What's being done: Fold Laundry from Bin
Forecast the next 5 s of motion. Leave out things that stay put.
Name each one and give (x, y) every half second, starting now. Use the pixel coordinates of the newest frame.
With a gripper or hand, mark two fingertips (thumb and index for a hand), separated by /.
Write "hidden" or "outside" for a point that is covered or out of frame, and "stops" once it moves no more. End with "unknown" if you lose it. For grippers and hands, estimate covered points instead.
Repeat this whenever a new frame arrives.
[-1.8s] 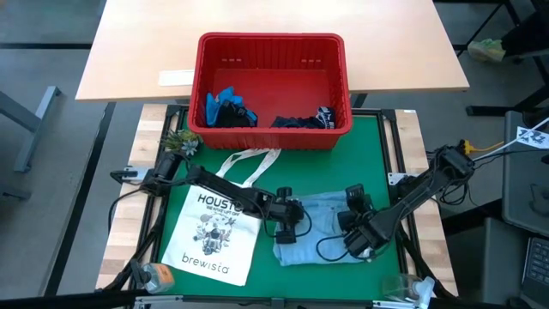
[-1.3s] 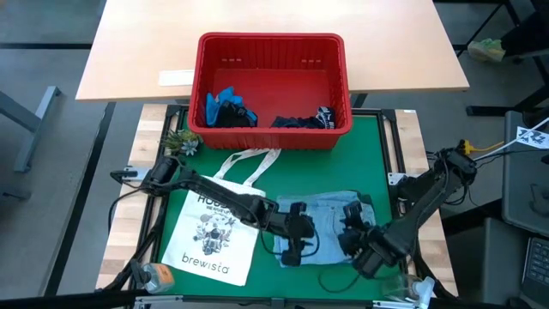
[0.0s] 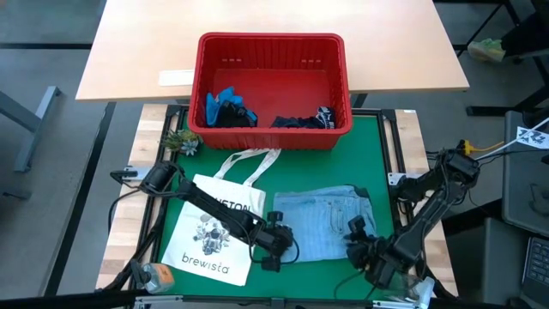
light blue denim shorts: (324, 223) (324, 223) (324, 224) (324, 224) (324, 224) (324, 224) (328, 223) (335, 221) stops
robot's left gripper: (285, 241)/(285, 250) (301, 234)/(300, 243) (303, 220)/(302, 228) (292, 218)/(292, 225) (304, 215)/(304, 223) (301, 202)/(301, 210) (287, 201)/(288, 208) (298, 200)/(299, 207) (305, 176)/(304, 185) (279, 100)/(280, 109) (253, 61)/(257, 70)
robot's right gripper: (349, 246)/(346, 238) (343, 232)/(341, 224) (333, 220)/(332, 212) (336, 221)/(335, 214) (344, 216)/(343, 208) (342, 211)/(341, 206) (346, 207)/(346, 206) (358, 205)/(358, 204) (351, 205)/(351, 205) (329, 178)/(329, 177) (322, 141)/(322, 141)

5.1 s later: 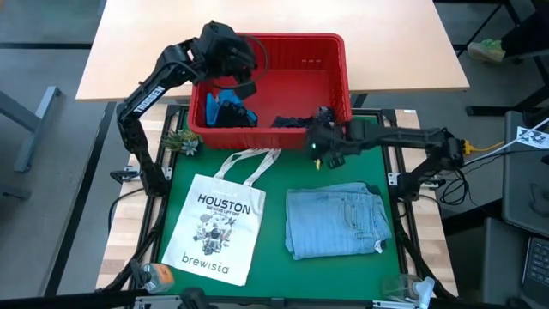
operator's hand: outside outside (202, 279)/(182, 273) (207, 268)/(186, 261) (207, 267)/(189, 261) (210, 266)/(192, 260) (212, 265)/(195, 261) (213, 265)/(196, 262) (210, 266)/(192, 262) (208, 265)/(190, 259) (206, 266)/(187, 260)
robot's left gripper: (253, 59)/(256, 67) (248, 44)/(253, 53) (240, 44)/(247, 49) (242, 50)/(248, 56) (239, 61)/(244, 67) (242, 58)/(248, 64) (246, 55)/(252, 60) (246, 55)/(252, 61) (245, 60)/(251, 65) (242, 59)/(248, 64) (235, 65)/(246, 72)
robot's right gripper: (320, 138)/(320, 138) (302, 131)/(302, 131) (298, 129)/(298, 129) stops

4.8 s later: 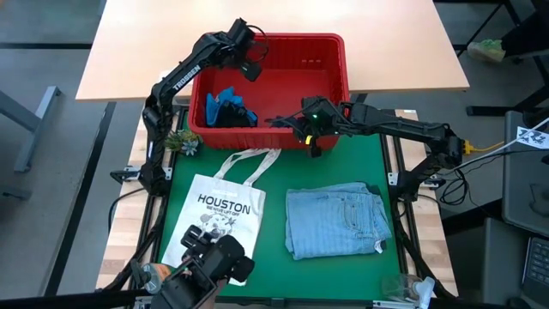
black boxer briefs: (232, 116) (232, 116) (232, 116) (232, 116) (233, 115) (241, 110) (254, 100) (281, 101) (303, 122) (300, 172) (288, 220)
bright blue garment: (226, 108) (226, 108) (226, 108) (226, 108) (226, 108) (227, 108) (231, 107) (244, 111) (253, 115) stops
operator's hand: (207, 264)/(189, 257) (204, 275)/(185, 267) (202, 283)/(183, 274) (201, 285)/(185, 277) (201, 283)/(190, 276) (205, 276)/(195, 270) (217, 278)/(208, 271) outside outside outside outside
robot's left gripper: (237, 59)/(246, 65) (230, 83)/(240, 90) (224, 99)/(233, 107) (221, 112)/(229, 119) (227, 115)/(230, 118) (239, 101)/(239, 101) (259, 73)/(259, 73) (295, 76)/(295, 76) (320, 120)/(320, 120) (305, 195)/(305, 195) (274, 198)/(274, 198)
robot's right gripper: (294, 130)/(294, 129) (294, 129)/(294, 129) (294, 128)/(294, 127) (294, 128)/(294, 127) (295, 125)/(295, 125) (301, 118)/(301, 117) (313, 101)/(313, 101) (326, 103)/(326, 102) (353, 118)/(353, 117) (362, 127)/(362, 127) (345, 151)/(344, 151)

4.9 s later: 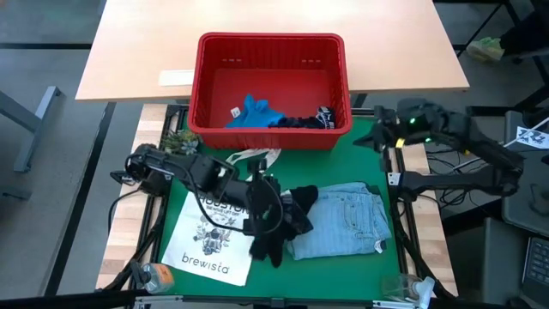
black boxer briefs: (287, 221) (289, 219) (291, 217) (292, 216) (291, 216) (290, 216) (288, 216) (284, 215) (277, 215) stops
robot's left gripper: (277, 199)/(277, 199) (271, 196)/(271, 196) (270, 196)/(270, 196) (273, 196)/(273, 196) (273, 196)/(273, 196) (273, 196)/(273, 196) (273, 195)/(273, 195) (272, 193)/(272, 193) (252, 190)/(252, 190) (241, 183)/(244, 190) (236, 210)/(240, 217)
robot's right gripper: (353, 143)/(353, 143) (318, 184)/(318, 184) (314, 214)/(308, 203) (317, 234)/(309, 222) (315, 235)/(309, 223) (314, 231)/(308, 219) (311, 232)/(306, 221) (304, 229)/(304, 229) (296, 223)/(296, 222) (296, 203)/(296, 203) (303, 190)/(303, 189)

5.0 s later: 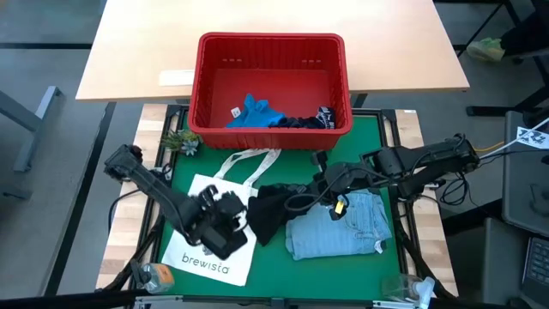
black boxer briefs: (274, 211) (274, 211) (274, 211) (273, 207) (272, 196) (271, 186) (265, 153) (267, 168) (278, 198) (287, 211) (289, 214)
robot's left gripper: (236, 210)/(240, 217) (246, 217)/(250, 222) (249, 209)/(254, 213) (251, 210)/(256, 214) (253, 214)/(253, 214) (244, 190)/(244, 190) (224, 146)/(224, 146) (230, 175)/(230, 175) (239, 220)/(239, 220) (247, 225)/(248, 229) (253, 224)/(255, 229)
robot's right gripper: (303, 190)/(303, 189) (303, 190)/(303, 190) (303, 190)/(303, 190) (303, 190)/(303, 190) (303, 187)/(303, 186) (296, 155)/(296, 154) (293, 117)/(293, 117) (306, 150)/(306, 149) (321, 205)/(320, 205) (340, 240)/(339, 239) (342, 243)/(339, 240)

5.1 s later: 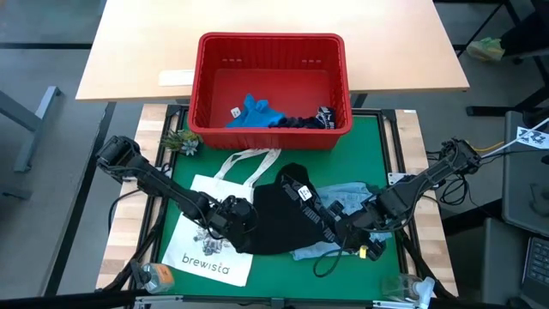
robot's left gripper: (253, 223)/(255, 229) (253, 223)/(255, 229) (253, 223)/(255, 229) (253, 223)/(255, 229) (253, 223)/(255, 229) (253, 223)/(255, 229) (254, 224)/(256, 229) (253, 227)/(255, 233) (245, 241)/(246, 248) (245, 240)/(247, 247) (249, 239)/(250, 245)
robot's right gripper: (343, 244)/(338, 239) (340, 237)/(334, 229) (323, 225)/(319, 217) (317, 219)/(314, 212) (312, 223)/(309, 215) (317, 222)/(314, 215) (314, 223)/(312, 216) (307, 223)/(305, 215) (304, 217)/(304, 217) (323, 237)/(323, 236) (350, 265)/(350, 265)

